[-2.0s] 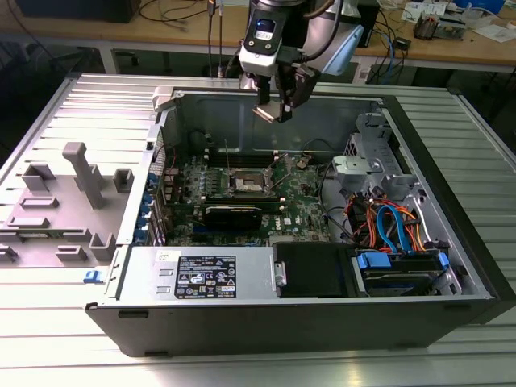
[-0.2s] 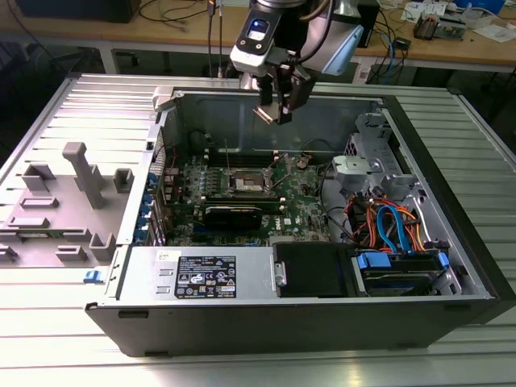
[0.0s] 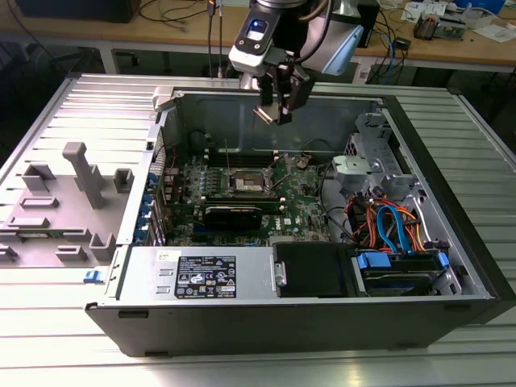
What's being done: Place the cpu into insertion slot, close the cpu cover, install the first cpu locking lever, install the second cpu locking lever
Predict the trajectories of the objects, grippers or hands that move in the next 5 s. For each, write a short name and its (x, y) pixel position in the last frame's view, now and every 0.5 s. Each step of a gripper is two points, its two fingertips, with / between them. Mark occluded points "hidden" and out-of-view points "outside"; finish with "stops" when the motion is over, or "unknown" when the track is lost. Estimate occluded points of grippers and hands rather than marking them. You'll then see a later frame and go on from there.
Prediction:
square silver CPU: (271, 113) (271, 114) (271, 114) (271, 114) (271, 114) (271, 114) (268, 116) (265, 117) stops
gripper: (282, 122)/(267, 107) (282, 123)/(268, 108) (282, 123)/(268, 108) (282, 123)/(268, 108) (282, 123)/(268, 108) (282, 124)/(268, 108) (279, 125)/(267, 110) (273, 126)/(262, 110) (272, 127)/(263, 111) (266, 130)/(260, 113) (265, 131)/(261, 114)

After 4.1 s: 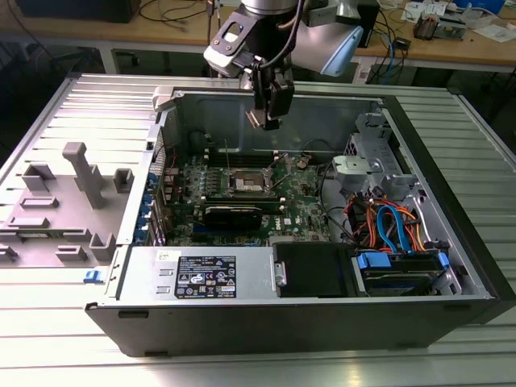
square silver CPU: (263, 119) (263, 119) (263, 120) (263, 121) (263, 122) (263, 122) (263, 124) (262, 124) (261, 125) (260, 127) (259, 131)
gripper: (270, 128)/(261, 112) (266, 130)/(260, 113) (265, 132)/(261, 115) (265, 133)/(262, 115) (264, 133)/(262, 116) (266, 134)/(264, 117) (265, 136)/(263, 119) (264, 136)/(262, 119) (264, 136)/(262, 119) (262, 138)/(260, 121) (260, 143)/(258, 126)

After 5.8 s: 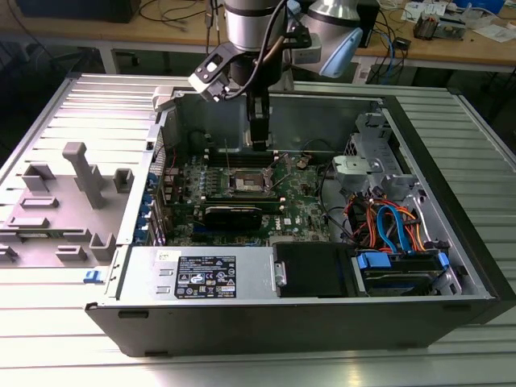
square silver CPU: (258, 139) (255, 143) (254, 147) (253, 151) (252, 154) (252, 157) (252, 159) (252, 161) (252, 163) stops
gripper: (259, 149)/(258, 132) (256, 153)/(255, 136) (255, 159)/(254, 142) (256, 161)/(255, 145) (254, 165)/(253, 148) (253, 167)/(253, 151) (253, 171)/(252, 154) (253, 173)/(252, 156) stops

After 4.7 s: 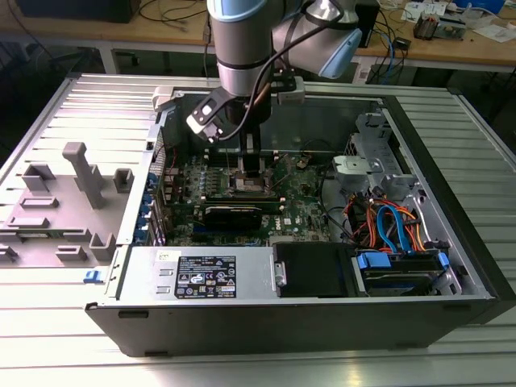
square silver CPU: (252, 164) (251, 167) (251, 169) (251, 171) (251, 173) (251, 175) stops
gripper: (253, 176)/(252, 159) (252, 178)/(252, 161) (252, 181)/(252, 164) (252, 184)/(252, 167) (252, 185)/(252, 168) stops

